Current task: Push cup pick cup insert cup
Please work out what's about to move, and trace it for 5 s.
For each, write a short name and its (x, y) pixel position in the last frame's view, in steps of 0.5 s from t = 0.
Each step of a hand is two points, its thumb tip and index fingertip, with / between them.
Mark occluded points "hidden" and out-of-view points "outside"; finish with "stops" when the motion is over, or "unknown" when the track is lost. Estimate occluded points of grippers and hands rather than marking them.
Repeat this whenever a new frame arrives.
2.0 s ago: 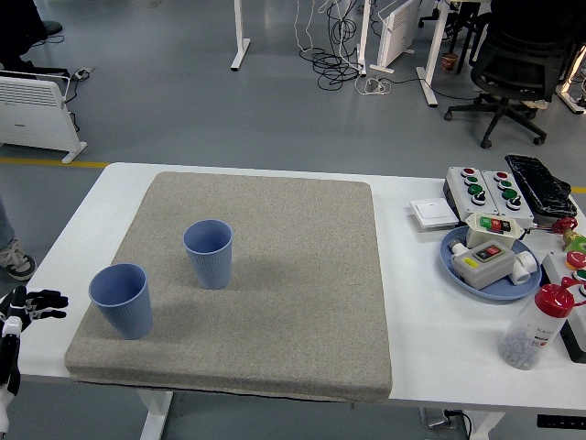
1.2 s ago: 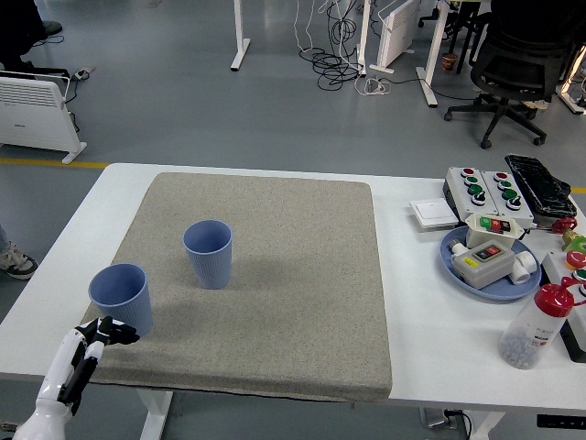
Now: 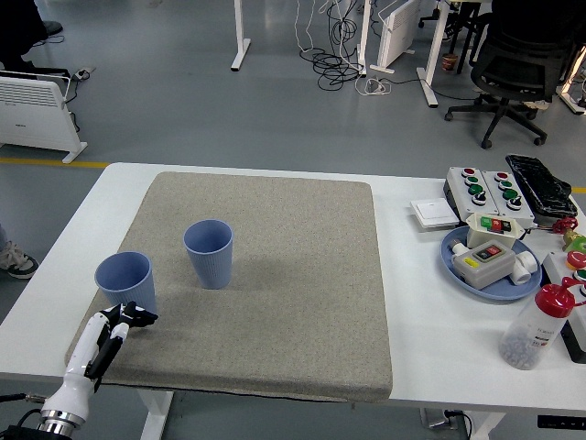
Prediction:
blue ribbed cup: (127, 288) (130, 271) (131, 256) (130, 248) stops
black and white robot hand: (132, 303)/(151, 315) (144, 282)/(162, 291) (150, 259)/(168, 269) (154, 249)/(171, 258) (148, 246)/(166, 255) (147, 246)/(167, 255) (142, 187)/(165, 192) (212, 239)/(214, 186) (225, 261)/(229, 200) (221, 269)/(231, 219) (217, 266)/(228, 223)

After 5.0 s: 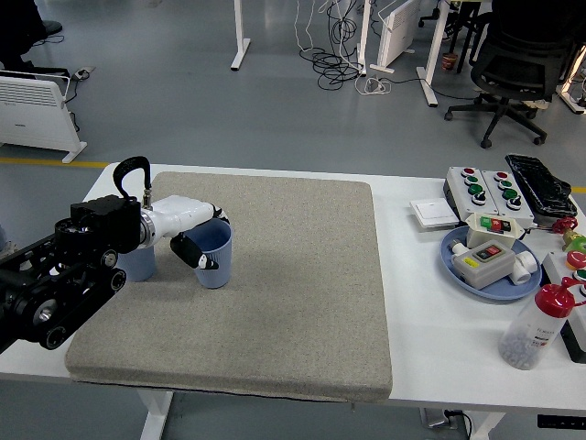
blue ribbed cup: (209, 252) (208, 203) (141, 169) (114, 172) (113, 189) (115, 205) (123, 228) (126, 236) stops
black and white robot hand: (217, 266)/(228, 223) (217, 219)/(230, 172) (152, 181)/(155, 132) (126, 182)/(127, 134) (125, 198)/(126, 152) (126, 207)/(125, 159) (133, 215)/(129, 159) (150, 175)/(134, 118) (88, 92)/(93, 73) (13, 165)/(21, 155) (0, 238)/(9, 227)

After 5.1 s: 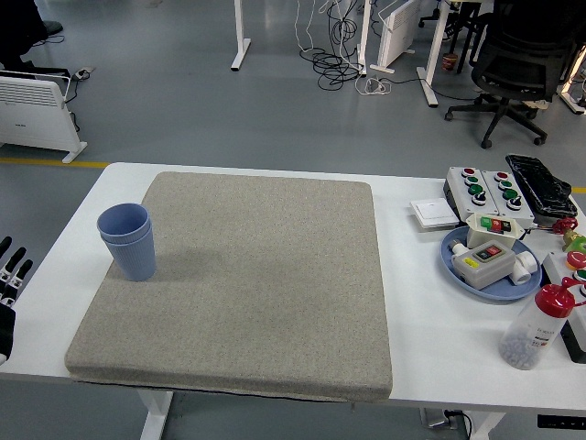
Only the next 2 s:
black and white robot hand: (0, 250)/(9, 239) (6, 250)/(21, 240) (14, 262)/(42, 252) (21, 263)/(43, 255) (24, 261)/(44, 254)

